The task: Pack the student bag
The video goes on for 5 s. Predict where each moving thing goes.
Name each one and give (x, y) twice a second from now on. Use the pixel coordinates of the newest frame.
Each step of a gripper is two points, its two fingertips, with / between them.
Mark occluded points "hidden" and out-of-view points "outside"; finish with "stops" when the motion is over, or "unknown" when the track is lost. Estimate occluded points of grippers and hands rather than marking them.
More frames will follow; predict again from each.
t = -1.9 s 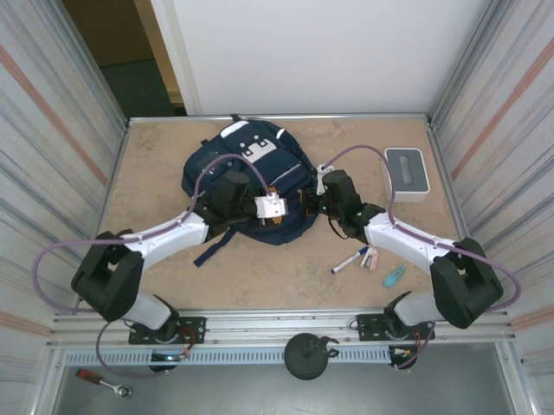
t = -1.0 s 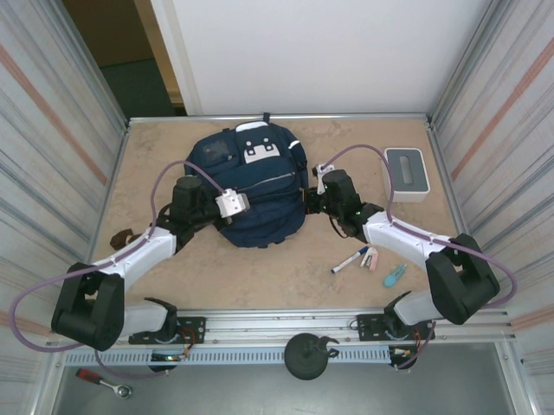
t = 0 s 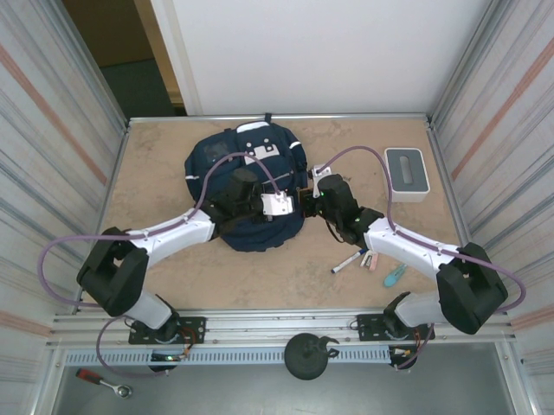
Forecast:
navy blue backpack: (247, 185) (247, 188) (248, 190) (248, 190) (249, 192) (250, 194) (252, 194) (260, 189) (269, 176) stops
robot's left gripper: (282, 200)/(282, 200) (252, 203)/(252, 204) (262, 198)/(267, 216) (275, 207)/(276, 214) (256, 208)/(256, 208) (254, 210)/(254, 210) (258, 214)/(258, 215) (252, 208)/(253, 209) (209, 180)/(229, 189) (219, 187)/(247, 198) (219, 181)/(244, 191)
robot's right gripper: (303, 191)/(303, 191) (294, 190)/(295, 190) (297, 189)/(298, 189) (297, 189)/(297, 189) (293, 189)/(294, 189) (299, 180)/(303, 179) (314, 168)/(327, 173) (323, 186)/(324, 186) (292, 216)/(303, 216) (297, 203)/(311, 202) (298, 203)/(312, 202)

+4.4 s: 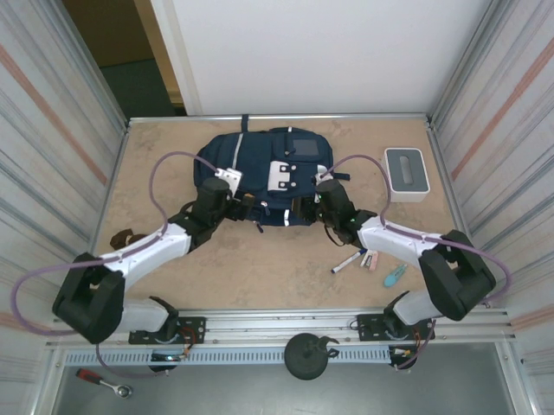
robot's left gripper: (219, 186)/(246, 196) (219, 183)/(246, 194) (216, 183)/(236, 190) (213, 186)/(231, 192) (223, 183)/(249, 196) (220, 184)/(242, 192) (207, 189)/(225, 192) (215, 190)/(239, 196) (218, 191)/(232, 194) (221, 193)/(228, 194) (219, 199)/(229, 201)
robot's right gripper: (297, 202)/(311, 201) (297, 203)/(311, 203) (300, 204)/(315, 203) (304, 202)/(319, 201) stops

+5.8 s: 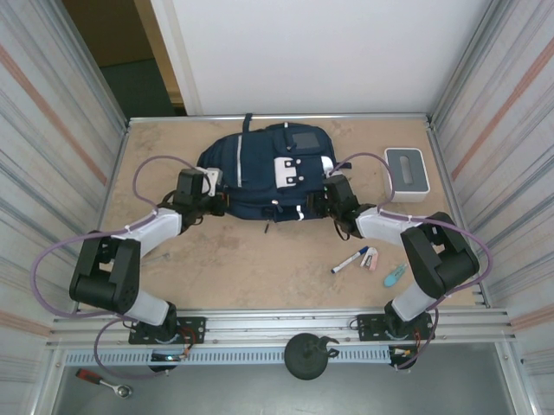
navy blue backpack: (267, 173) (271, 174) (277, 177) (282, 180) (282, 180) (282, 178) (282, 178) (285, 179) (288, 181) (291, 183) (295, 184)
robot's left gripper: (225, 199)/(225, 199) (235, 203)/(235, 203) (249, 210)/(249, 210) (263, 221)/(263, 221) (262, 221)/(262, 221) (260, 219)/(260, 219) (260, 220)/(260, 220) (255, 217)/(255, 217) (244, 210)/(244, 210) (263, 216)/(263, 216) (265, 219)/(265, 219)
robot's right gripper: (314, 199)/(329, 199) (332, 188)/(348, 190) (309, 202)/(324, 203) (325, 187)/(340, 190) (291, 198)/(305, 202) (287, 196)/(299, 201) (283, 194)/(294, 198) (295, 196)/(295, 196) (306, 194)/(307, 194) (324, 187)/(326, 188) (309, 197)/(318, 200)

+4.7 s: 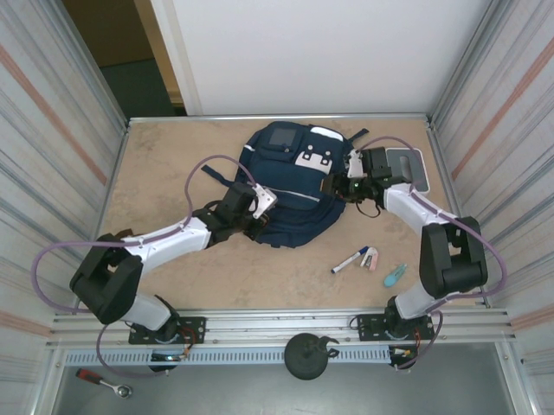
navy blue backpack: (293, 183) (297, 184) (301, 186) (306, 189) (308, 190) (309, 190) (310, 189) (306, 186) (302, 184) stops
robot's left gripper: (265, 217)/(265, 217) (263, 218)/(263, 218) (247, 208)/(247, 208) (258, 215)/(258, 215) (266, 222)/(266, 222) (257, 210)/(257, 210) (256, 197)/(264, 203) (278, 190)/(288, 213) (291, 189)/(295, 208) (292, 185)/(295, 196) (293, 194)/(293, 195)
robot's right gripper: (321, 187)/(330, 191) (317, 200)/(318, 200) (330, 200)/(331, 200) (337, 197)/(341, 198) (340, 202)/(346, 204) (344, 203)/(346, 203) (343, 203)/(344, 203) (332, 191)/(333, 191) (331, 189)/(332, 190) (329, 189)/(335, 190) (355, 214)/(376, 221)

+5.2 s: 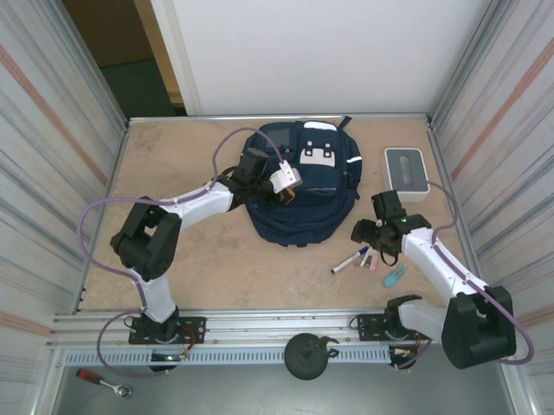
small pink stapler: (370, 259) (370, 259) (339, 228) (309, 198) (286, 180) (282, 181) stops
teal correction tape: (395, 276) (395, 276) (395, 276) (395, 276) (395, 276) (395, 276) (395, 276) (395, 276) (392, 272) (373, 251) (335, 212)
robot's left gripper: (293, 194)/(293, 194) (293, 192)/(294, 193) (292, 189)/(293, 190) (293, 162)/(294, 163) (290, 155)/(290, 156) (289, 160)/(289, 160) (289, 164)/(290, 164) (290, 168)/(290, 169) (286, 169)/(286, 170) (285, 168)/(285, 169) (284, 163)/(284, 164)
robot's right gripper: (359, 236)/(382, 244) (363, 258)/(377, 264) (364, 245)/(372, 249) (308, 200)/(316, 202) (283, 170)/(296, 176) (323, 199)/(342, 205) (379, 248)/(399, 262) (386, 260)/(404, 276) (385, 266)/(395, 276) (384, 259)/(390, 265) (343, 210)/(350, 214)

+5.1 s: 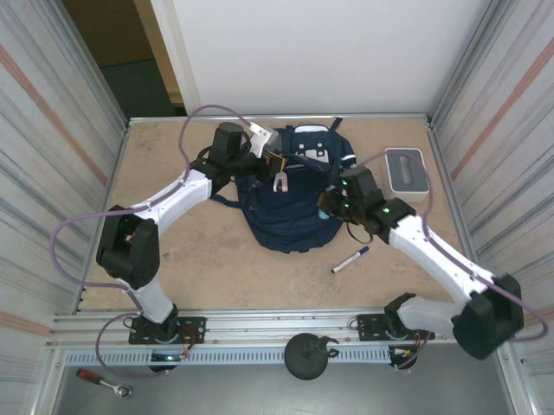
small pink stapler: (280, 182) (278, 181) (279, 182) (280, 183) (280, 183) (280, 184) (280, 185) (280, 185) (282, 189) (285, 193) (287, 196)
teal correction tape: (327, 204) (295, 183) (292, 180) (292, 182) (292, 182) (292, 183) (292, 184) (292, 184) (295, 188) (297, 192) (299, 195)
white marker with blue cap: (350, 259) (350, 259) (350, 259) (350, 259) (350, 259) (354, 259) (342, 231) (291, 198) (299, 198) (307, 197) (313, 197)
robot's left gripper: (284, 161)/(284, 162) (283, 160)/(283, 160) (284, 162)/(285, 162) (284, 163)/(284, 164) (284, 163)/(285, 164) (284, 167)/(284, 167) (283, 169)/(284, 169) (285, 169)/(285, 170) (285, 170)/(285, 171) (288, 176)/(289, 176) (295, 182)/(296, 182)
robot's right gripper: (324, 201)/(331, 204) (287, 175)/(295, 179) (293, 177)/(304, 183) (313, 199)/(327, 204) (350, 243)/(370, 252) (356, 253)/(361, 256) (342, 220)/(345, 221) (291, 191)/(293, 192) (290, 180)/(292, 181) (295, 184)/(297, 185) (317, 191)/(318, 192)

